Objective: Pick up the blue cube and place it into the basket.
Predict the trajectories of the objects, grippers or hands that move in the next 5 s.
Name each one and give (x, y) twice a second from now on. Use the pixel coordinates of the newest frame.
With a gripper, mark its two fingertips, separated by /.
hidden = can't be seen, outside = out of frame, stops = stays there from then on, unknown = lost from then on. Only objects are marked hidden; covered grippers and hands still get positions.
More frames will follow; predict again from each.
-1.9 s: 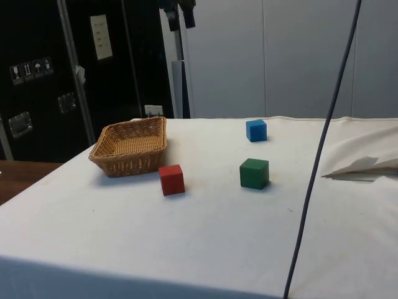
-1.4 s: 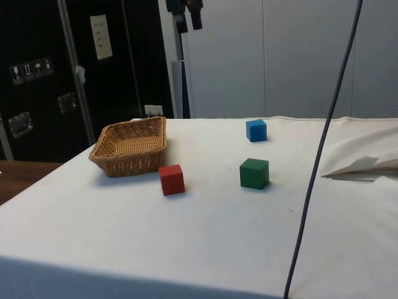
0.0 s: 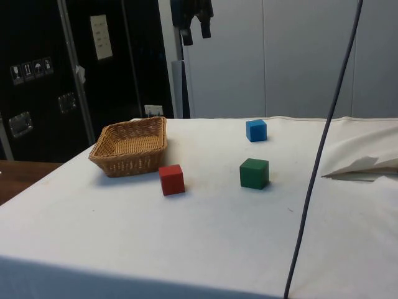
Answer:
black two-finger gripper: (188, 45)/(206, 37) (193, 50)/(212, 42) (196, 54)/(217, 47) (197, 56)/(219, 49) (201, 58)/(223, 54) (205, 66)/(229, 61) (208, 77)/(233, 70) (218, 79)/(243, 74) (223, 83)/(249, 78) (224, 90)/(251, 84) (225, 96)/(254, 89)

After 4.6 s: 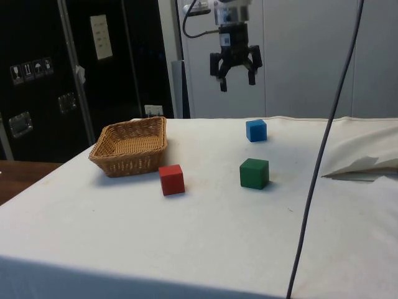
black two-finger gripper: (224, 91)/(252, 85) (225, 97)/(255, 90) (229, 98)/(259, 90) (237, 100)/(267, 92) (239, 103)/(269, 96) (239, 107)/(271, 100) (239, 114)/(270, 108) (239, 122)/(270, 117) (239, 128)/(270, 124) (240, 132)/(270, 128) (243, 138)/(272, 132)

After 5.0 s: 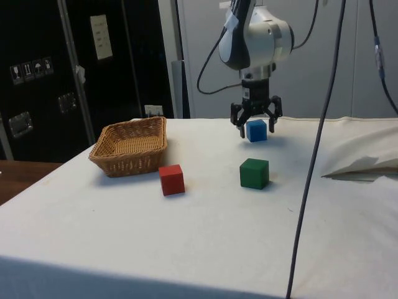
blue cube: (256, 131) (257, 130) (253, 117) (250, 104) (247, 95) (243, 89) (239, 82) (235, 82) (232, 81) (222, 82) (211, 84)
black two-finger gripper: (243, 138)/(272, 132) (248, 140)/(267, 132) (244, 126)/(263, 119) (241, 112)/(260, 105) (239, 103)/(256, 97) (236, 97)/(252, 90) (233, 91)/(248, 84) (230, 90)/(244, 83) (227, 89)/(240, 82) (218, 91)/(230, 83) (208, 93)/(219, 85)

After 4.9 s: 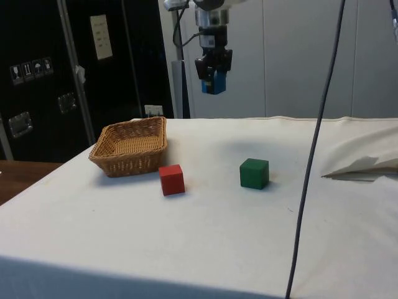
blue cube: (213, 83) (204, 84) (195, 84) (185, 85) (175, 87) (163, 91) (153, 95) (146, 100) (139, 106) (133, 113) (131, 126)
black two-finger gripper: (210, 93)/(221, 85) (201, 93)/(210, 85) (193, 94)/(201, 86) (183, 95)/(190, 87) (174, 97)/(179, 88) (162, 101)/(166, 92) (153, 105)/(155, 96) (147, 110)/(148, 101) (141, 116)/(140, 107) (135, 123)/(134, 113) (133, 135)/(132, 126)

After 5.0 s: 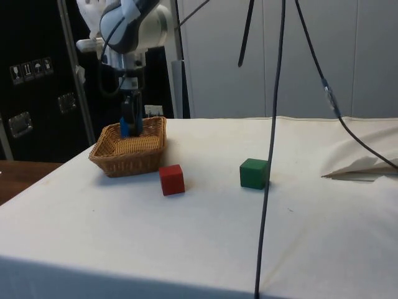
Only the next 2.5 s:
blue cube: (131, 126) (130, 133) (129, 141) stops
black two-finger gripper: (133, 135)/(132, 126) (132, 142)/(132, 131) (130, 148)/(131, 135) (128, 138)/(130, 126) (126, 124)/(129, 113) (124, 113)/(128, 102)

